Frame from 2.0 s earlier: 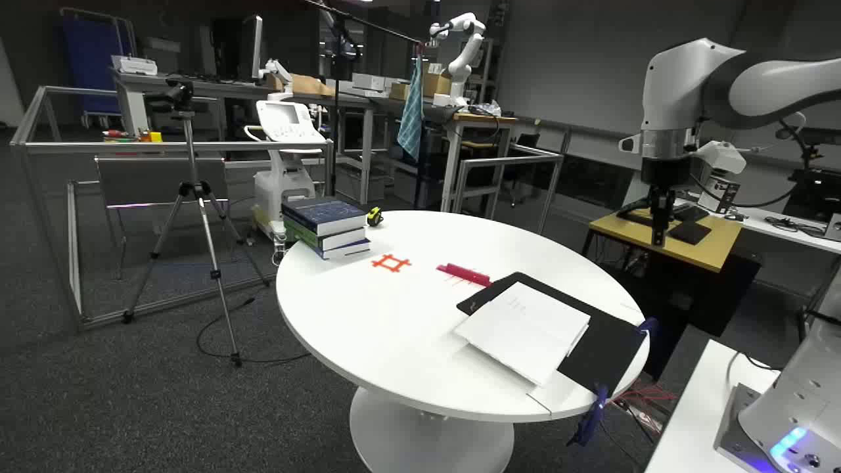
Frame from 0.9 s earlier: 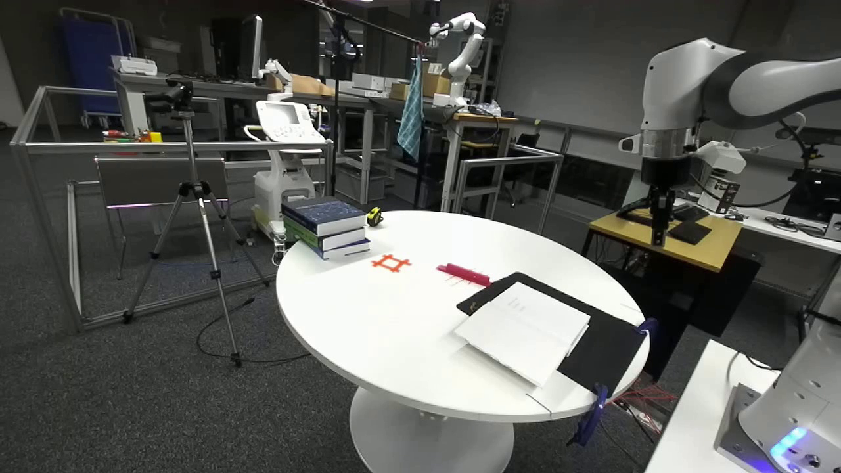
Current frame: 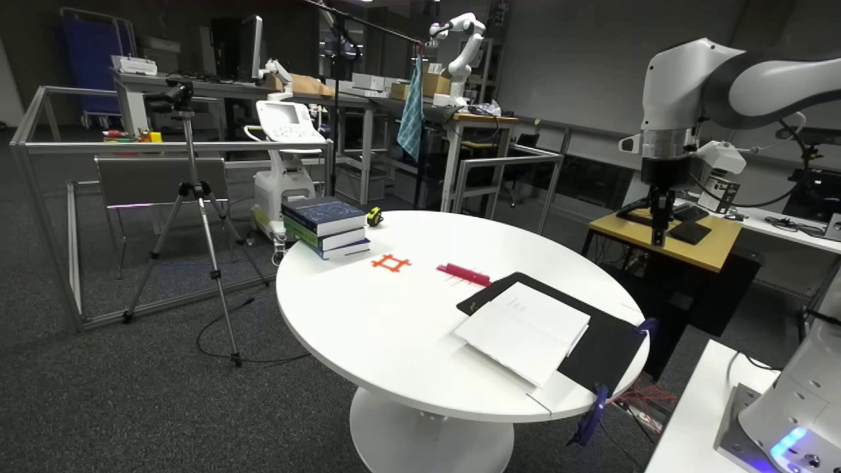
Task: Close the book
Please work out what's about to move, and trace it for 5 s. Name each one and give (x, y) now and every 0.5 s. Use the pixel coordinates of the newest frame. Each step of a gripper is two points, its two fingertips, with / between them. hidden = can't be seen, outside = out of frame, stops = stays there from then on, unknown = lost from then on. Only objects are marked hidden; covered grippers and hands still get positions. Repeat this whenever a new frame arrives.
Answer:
gripper: (657, 229)/(656, 246) (657, 229)/(656, 246) (657, 229)/(656, 246) (650, 237)/(650, 254) (624, 271)/(632, 294) (632, 285)/(646, 314) (627, 287)/(647, 315) (604, 297)/(632, 323) (583, 289)/(610, 317) (547, 278)/(572, 308) (549, 309)/(578, 338)

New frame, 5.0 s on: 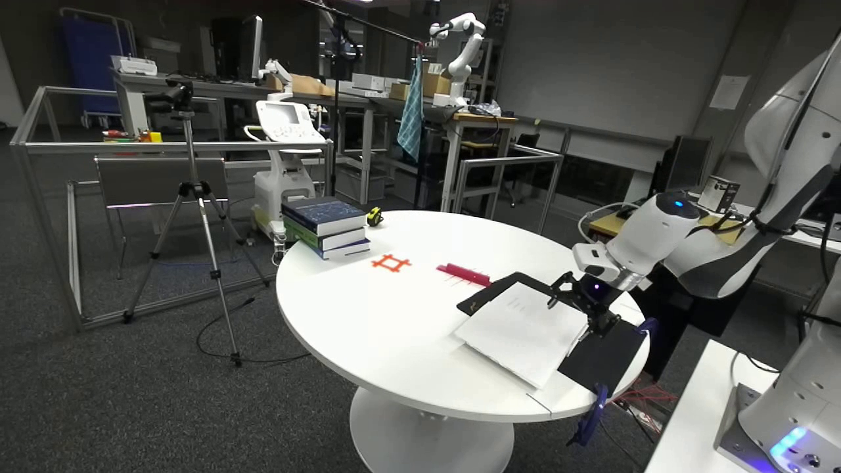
gripper: (549, 309)/(578, 338) (566, 331)/(597, 360) (579, 341)/(611, 372) (573, 349)/(602, 382) (555, 351)/(582, 385) (541, 343)/(564, 378) (535, 337)/(557, 372) (539, 343)/(561, 377) (533, 339)/(554, 373) (528, 338)/(547, 372) (517, 333)/(533, 369)

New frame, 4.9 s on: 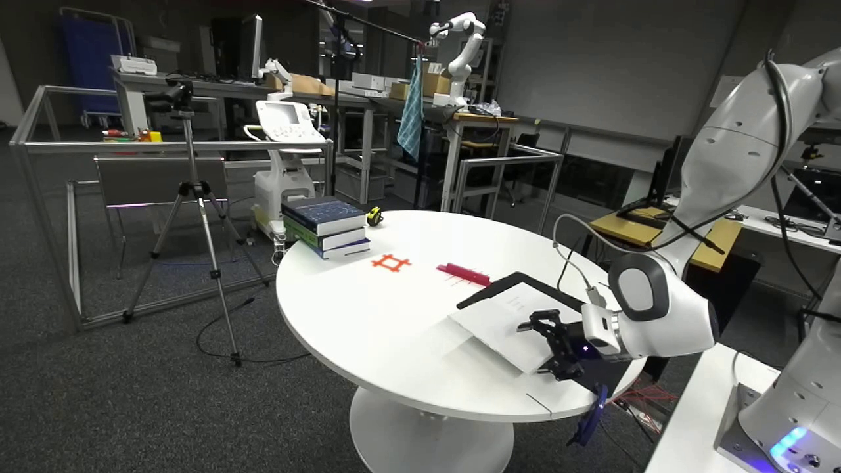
white hardcover book: (523, 326) (523, 323) (528, 317) (532, 312) (534, 307) (537, 303) (538, 302) (539, 310) stops
gripper: (518, 334)/(535, 369) (512, 324)/(522, 363) (512, 304)/(513, 342) (528, 291)/(523, 326) (547, 279)/(539, 313) (556, 267)/(546, 299) (566, 252)/(555, 283) (576, 244)/(564, 273) (584, 250)/(573, 277) (592, 238)/(583, 261) (610, 214)/(600, 231)

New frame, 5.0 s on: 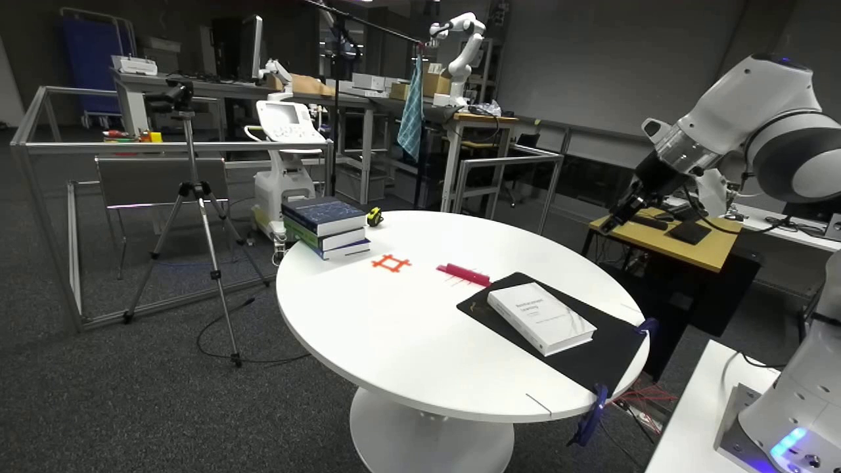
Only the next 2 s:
gripper: (610, 214)/(600, 231) (622, 198)/(613, 211) (626, 191)/(615, 201) stops

